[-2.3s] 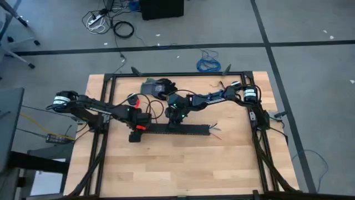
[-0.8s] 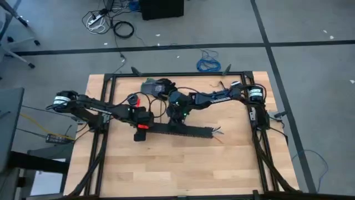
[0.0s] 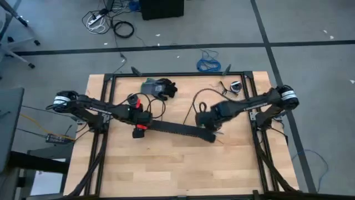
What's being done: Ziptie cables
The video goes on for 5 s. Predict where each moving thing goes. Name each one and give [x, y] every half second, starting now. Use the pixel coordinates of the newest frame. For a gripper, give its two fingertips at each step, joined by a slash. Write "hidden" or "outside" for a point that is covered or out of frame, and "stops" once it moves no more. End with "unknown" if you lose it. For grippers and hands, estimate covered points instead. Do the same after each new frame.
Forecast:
black slotted cable duct with wires: [179, 129] [179, 130] [177, 131] [175, 130] [172, 129] stops
black zip tie: [189, 110] [190, 110] [193, 111] [186, 110] [178, 108] stops
black zip tie: [163, 107] [164, 108] [166, 109] [161, 110] [157, 111] [152, 110] [152, 110] [152, 110] [152, 110] [150, 110] [149, 111]
left gripper: [150, 129]/[151, 120] [149, 130]/[152, 120] [151, 133]/[153, 123] [153, 134]/[154, 124] [156, 135]/[156, 126] stops
right gripper: [200, 129]/[200, 123] [212, 140]/[213, 132] [213, 138]/[213, 130] [207, 135]/[206, 126] [200, 132]/[200, 121] [206, 127]/[205, 118] [206, 128]/[205, 119] [206, 128]/[205, 119] [205, 129]/[204, 120] stops

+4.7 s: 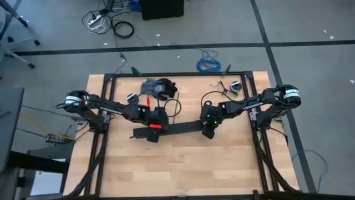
black zip tie: [149, 111] [149, 111] [149, 111] [147, 111] [147, 111] [146, 111] [146, 111] [145, 112] stops

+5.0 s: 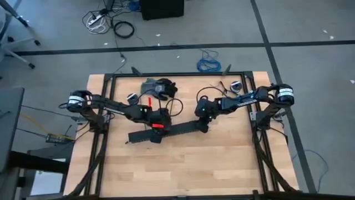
left gripper: [161, 136]/[160, 125] [159, 130]/[157, 119] [144, 130]/[141, 119] [131, 134]/[127, 125] [130, 137]/[126, 128] [132, 137]/[129, 129] [133, 137]/[131, 129] stops

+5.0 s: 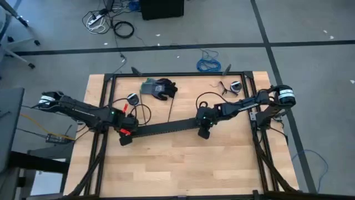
right gripper: [197, 127]/[196, 118] [197, 127]/[195, 118] [196, 126]/[195, 117] [196, 126]/[195, 117] [197, 125]/[196, 117] [197, 124]/[196, 116] [201, 120]/[200, 114] [201, 120]/[200, 115] [202, 120]/[201, 115] [204, 119]/[203, 115] [208, 121]/[207, 116]

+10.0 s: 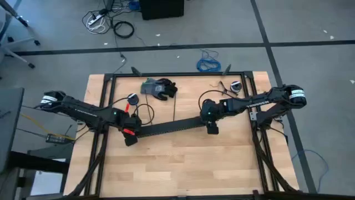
black slotted cable duct with wires: [170, 127] [170, 127] [170, 127] [170, 127] [170, 127] [169, 127] [169, 127] [169, 127] [169, 126] [170, 122] [171, 119]
black zip tie: [149, 109] [149, 109] [149, 109] [149, 109] [149, 109] [149, 109] [149, 109] [149, 109] [149, 108] [150, 105] [150, 102]
left gripper: [139, 136]/[136, 128] [139, 136]/[136, 128] [139, 136]/[136, 128] [139, 136]/[136, 128] [139, 136]/[136, 128] [139, 137]/[136, 128] [138, 138]/[135, 126] [139, 141]/[136, 127] [142, 142]/[140, 129] [144, 137]/[142, 124] [146, 132]/[144, 120]
right gripper: [205, 122]/[204, 119] [205, 122]/[205, 119] [206, 123]/[205, 119] [206, 123]/[206, 120] [206, 123]/[205, 120] [206, 124]/[206, 119] [208, 126]/[207, 119] [205, 131]/[204, 121] [198, 134]/[198, 124] [196, 131]/[196, 120] [194, 127]/[194, 117]

